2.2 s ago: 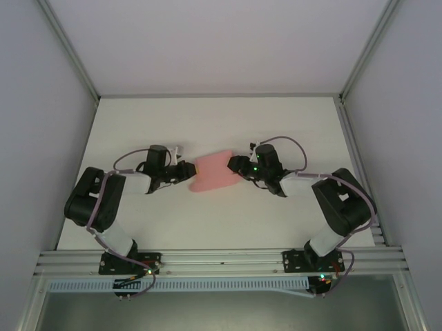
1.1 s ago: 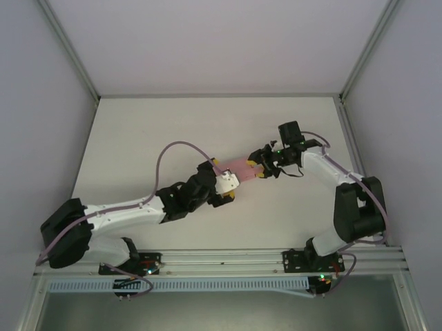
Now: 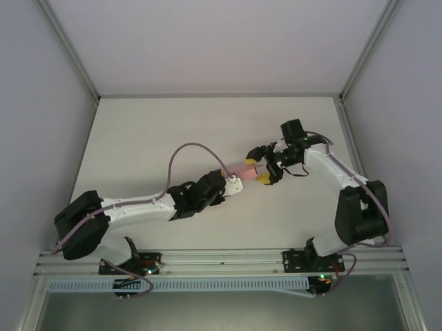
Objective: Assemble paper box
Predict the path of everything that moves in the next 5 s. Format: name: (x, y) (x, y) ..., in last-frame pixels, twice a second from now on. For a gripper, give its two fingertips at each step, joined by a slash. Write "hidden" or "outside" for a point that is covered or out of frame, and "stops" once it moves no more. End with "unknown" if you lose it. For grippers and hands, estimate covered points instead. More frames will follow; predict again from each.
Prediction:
pink paper box: (236, 174) (231, 181) (225, 186) (225, 188) (227, 188) (226, 184) stops
robot's left gripper: (224, 175)/(228, 184) (220, 181)/(223, 191) (212, 183)/(215, 194) (212, 183)/(215, 194) (212, 182)/(216, 194) (213, 181)/(216, 191) stops
robot's right gripper: (245, 161)/(255, 176) (266, 142)/(284, 148) (239, 180)/(250, 165) (240, 178)/(249, 166) (244, 169)/(246, 166) (244, 169)/(244, 169) stops

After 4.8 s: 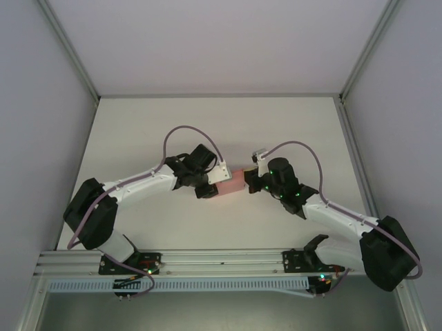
robot's left gripper: (213, 180)/(216, 189) (216, 177)/(219, 186) (216, 177)/(220, 186) (216, 178)/(219, 186) (216, 177)/(219, 185) (216, 178)/(219, 186) (216, 177)/(220, 186) (216, 163)/(225, 182) (196, 166)/(207, 175) (203, 175)/(204, 175) (206, 172)/(206, 172)
robot's right gripper: (244, 170)/(244, 170) (244, 178)/(249, 177) (245, 165)/(253, 163) (244, 165)/(246, 165) (245, 164)/(245, 164) (247, 167)/(247, 167) (246, 167)/(246, 167) (245, 167)/(246, 167) (245, 169)/(245, 169) (245, 170)/(245, 170) (244, 174)/(244, 174)

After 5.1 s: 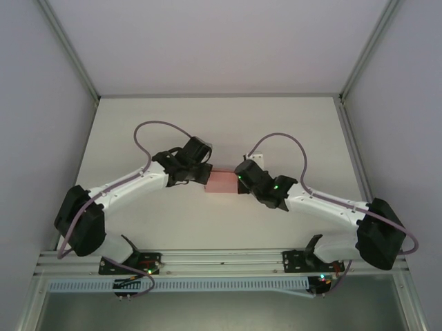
pink paper box: (224, 181) (224, 181) (224, 181) (227, 182) (229, 183) (232, 188) (233, 188) (229, 190) stops
robot's left gripper: (206, 172)/(206, 172) (206, 170)/(206, 170) (207, 171)/(207, 171) (207, 174)/(207, 174) (208, 176)/(208, 176) (213, 180)/(213, 180) (213, 181)/(216, 182) (199, 185)/(221, 193) (196, 183)/(214, 184) (210, 183)/(210, 183) (207, 180)/(213, 180)
robot's right gripper: (244, 175)/(244, 175) (244, 174)/(244, 174) (244, 174)/(244, 174) (243, 176)/(244, 176) (238, 178)/(245, 177) (236, 170)/(259, 172) (244, 179)/(256, 182) (243, 181)/(248, 184) (243, 181)/(248, 184) (244, 181)/(248, 182) (244, 178)/(247, 179)

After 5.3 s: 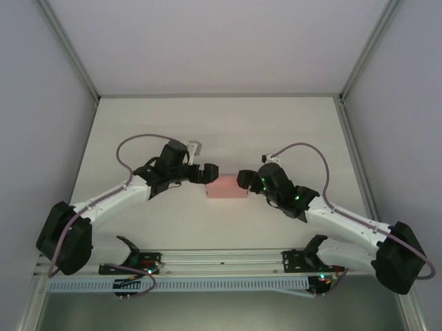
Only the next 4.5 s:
pink paper box: (227, 186) (227, 186) (226, 184) (226, 174) (227, 169) (229, 173) stops
robot's left gripper: (197, 167)/(218, 170) (151, 147)/(177, 143) (141, 153)/(167, 148) (139, 152)/(165, 147) (134, 154)/(161, 148) (135, 154)/(161, 148) (120, 152)/(148, 146) (114, 165)/(139, 160) (116, 154)/(141, 150) (117, 153)/(141, 149)
robot's right gripper: (241, 172)/(258, 175) (219, 182)/(230, 158) (224, 191)/(225, 174) (222, 172)/(222, 163) (226, 169)/(225, 160) (230, 185)/(229, 163) (257, 147)/(280, 129) (285, 157)/(310, 154) (294, 149)/(318, 150) (294, 149)/(318, 151)

